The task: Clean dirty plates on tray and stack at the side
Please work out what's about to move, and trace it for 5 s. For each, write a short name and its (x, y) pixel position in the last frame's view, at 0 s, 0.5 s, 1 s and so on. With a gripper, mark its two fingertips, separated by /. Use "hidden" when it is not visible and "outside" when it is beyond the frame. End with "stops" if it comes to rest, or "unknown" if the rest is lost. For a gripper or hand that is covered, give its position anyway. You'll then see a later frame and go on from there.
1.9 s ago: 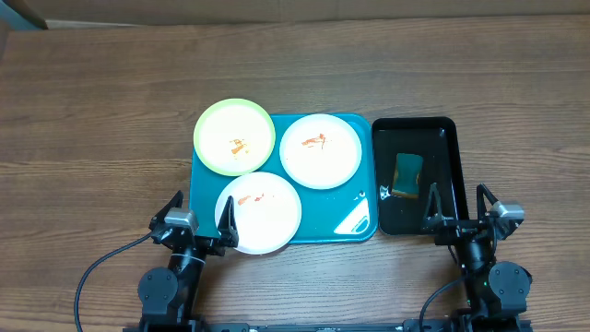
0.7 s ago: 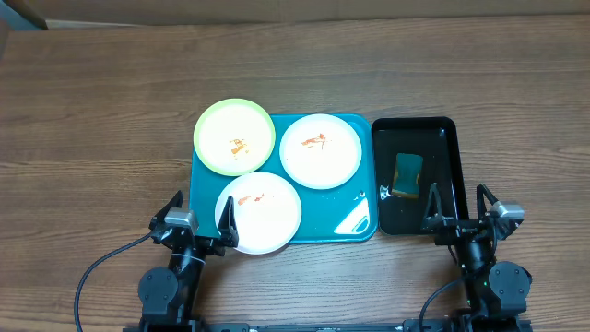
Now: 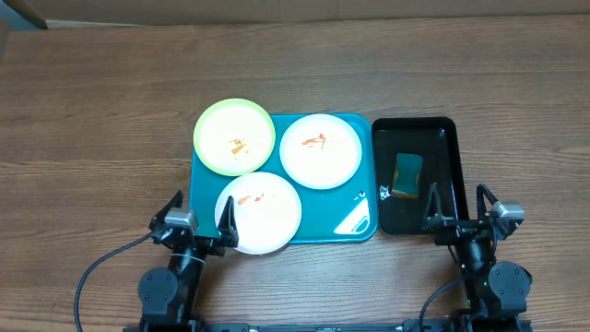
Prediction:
robot's left gripper: (183, 193)/(230, 198) (183, 193)/(229, 198) (179, 206)/(225, 206) (176, 221)/(225, 217) (194, 228)/(239, 220) (205, 236)/(243, 225) (219, 231)/(236, 225) stops
robot's right gripper: (434, 185)/(478, 186) (434, 185)/(478, 186) (432, 188)/(473, 194) (433, 177)/(478, 191) (423, 167)/(467, 182) (421, 169)/(464, 185) stops

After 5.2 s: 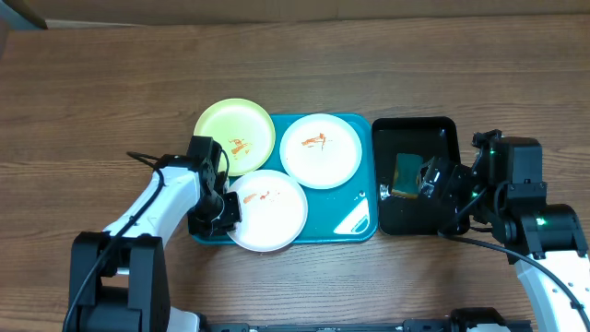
green and yellow sponge: (407, 175) (407, 175) (407, 175) (407, 175) (407, 176) (406, 177) (408, 176) (410, 174) (411, 166) (398, 162) (326, 174)
robot's left gripper: (226, 233)/(234, 231) (230, 232)/(231, 232) (232, 230)/(233, 230) (232, 229)/(233, 229) (232, 228)/(233, 228) stops
robot's right gripper: (421, 171)/(464, 186) (422, 177)/(458, 189) (418, 148)/(448, 156) (401, 173)/(423, 177) (400, 172)/(421, 177) (395, 178)/(416, 182) (403, 183)/(408, 184) (412, 173)/(413, 173) (410, 188)/(411, 188) (404, 162)/(405, 162) (316, 175)/(317, 175)

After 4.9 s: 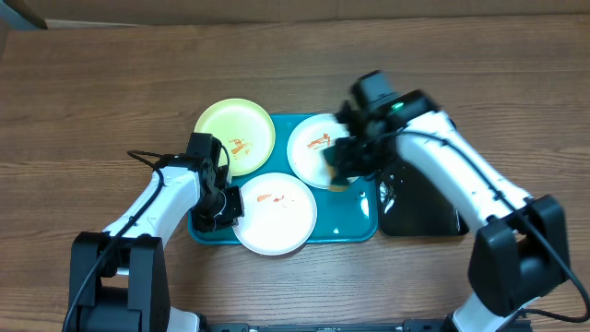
green and yellow sponge: (340, 171) (270, 187) (279, 199) (289, 196) (267, 201) (273, 201) (289, 193) (290, 189) (293, 194) (338, 173) (386, 164)
robot's left gripper: (234, 225)/(235, 225) (235, 225)/(235, 225) (236, 225)/(236, 225) (237, 225)/(237, 225) (236, 225)/(236, 225) (238, 226)/(238, 226) (239, 226)/(239, 226) (237, 228)/(238, 228) (237, 228)/(237, 228) (229, 224)/(229, 224) (213, 204)/(213, 204)
robot's right gripper: (335, 173)/(336, 173) (270, 194)/(271, 193) (275, 209)/(275, 208) (297, 202)/(298, 202) (262, 201)/(264, 200) (284, 210)/(285, 209) (298, 182)/(299, 182) (300, 205)/(301, 205) (287, 205)/(288, 205) (350, 155)/(350, 155) (405, 161)/(405, 161)

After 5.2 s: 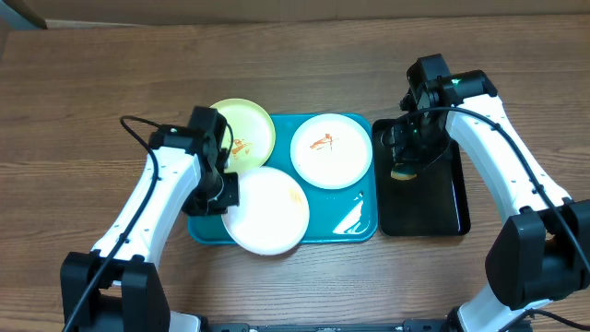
pale pink plate: (265, 210) (274, 218) (281, 224) (283, 227) (280, 224) (274, 215) (278, 193) (281, 171) (282, 153) (264, 155) (203, 158)
green and yellow sponge: (406, 160) (340, 175) (288, 189) (299, 199) (329, 185) (354, 164) (378, 169) (402, 174) (421, 177) (418, 174) (409, 174)
robot's left gripper: (221, 211)/(221, 211) (236, 222)/(236, 222) (239, 223)/(239, 223) (240, 224)/(240, 224) (243, 224)/(243, 224) (224, 212)/(224, 212) (217, 174)/(217, 174) (258, 156)/(258, 156) (254, 141)/(254, 141) (235, 152)/(236, 152) (153, 165)/(153, 165)
robot's right gripper: (405, 162)/(406, 162) (338, 166)/(338, 166) (284, 196)/(285, 196) (302, 205)/(303, 205) (320, 210)/(320, 210) (374, 160)/(375, 160) (424, 174)/(425, 175) (422, 181)/(423, 181) (422, 181)/(423, 182) (421, 174)/(421, 174) (407, 184)/(407, 184)

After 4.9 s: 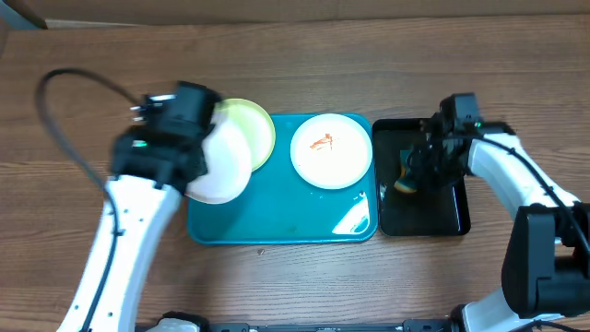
pale pink plate: (213, 158) (165, 161) (155, 164) (130, 175) (124, 181) (124, 184) stops
yellow-green plate: (234, 137) (234, 137) (234, 137) (234, 137) (234, 137) (234, 137) (234, 137) (234, 137) (235, 145) (236, 157) (235, 159)
green and yellow sponge: (409, 172) (407, 184) (407, 187) (407, 188) (409, 184) (413, 180) (413, 181) (411, 188) stops
robot's left gripper: (164, 163)/(164, 163) (122, 178)/(122, 178) (113, 178)/(113, 178) (92, 196)/(92, 196) (103, 192)/(123, 172) (171, 138)/(199, 131) (192, 146)/(222, 144) (214, 147)/(229, 145) (239, 167)/(242, 167) (263, 190)/(263, 190) (254, 174)/(254, 174)
robot's right gripper: (409, 177)/(409, 177) (406, 189)/(408, 189) (407, 193)/(408, 194) (407, 195)/(409, 195) (408, 199)/(409, 199) (415, 174)/(418, 175) (409, 194)/(414, 195) stops

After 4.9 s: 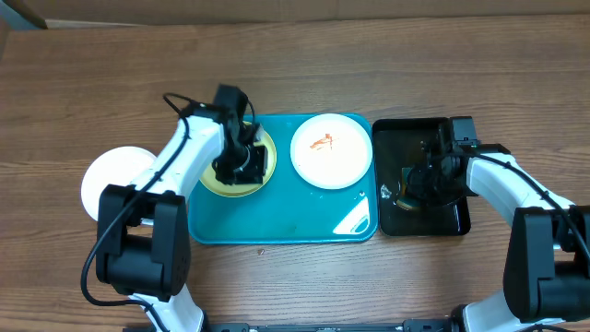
white plate: (332, 151) (332, 151) (332, 151) (332, 151) (332, 151) (332, 151) (332, 151) (333, 150) (333, 148) (333, 146) (333, 139)
yellow-green plate: (235, 159) (235, 159) (258, 191) (260, 196) (261, 196) (263, 196) (265, 195) (265, 195) (266, 195) stops
green and yellow sponge: (411, 189) (411, 189) (411, 190) (411, 190) (411, 190) (413, 194) (416, 193) (412, 185) (380, 181) (326, 176) (289, 192)
robot's left gripper: (260, 181)/(260, 181) (249, 187)/(249, 187) (295, 198)/(295, 198) (261, 177)/(270, 176) (215, 202)/(229, 200) (224, 204)/(224, 204) (226, 204)/(226, 204) (227, 204)/(227, 204) (228, 205)/(228, 205) (228, 205)/(228, 205) (233, 204)/(233, 204)
robot's right gripper: (408, 195)/(414, 197) (408, 196)/(414, 197) (408, 197)/(413, 198) (408, 197)/(413, 198) (408, 197)/(413, 198) (411, 200)/(412, 200) (418, 188)/(419, 188) (413, 198)/(413, 198) (393, 166)/(393, 166) (300, 192)/(300, 192) (276, 197)/(276, 196)

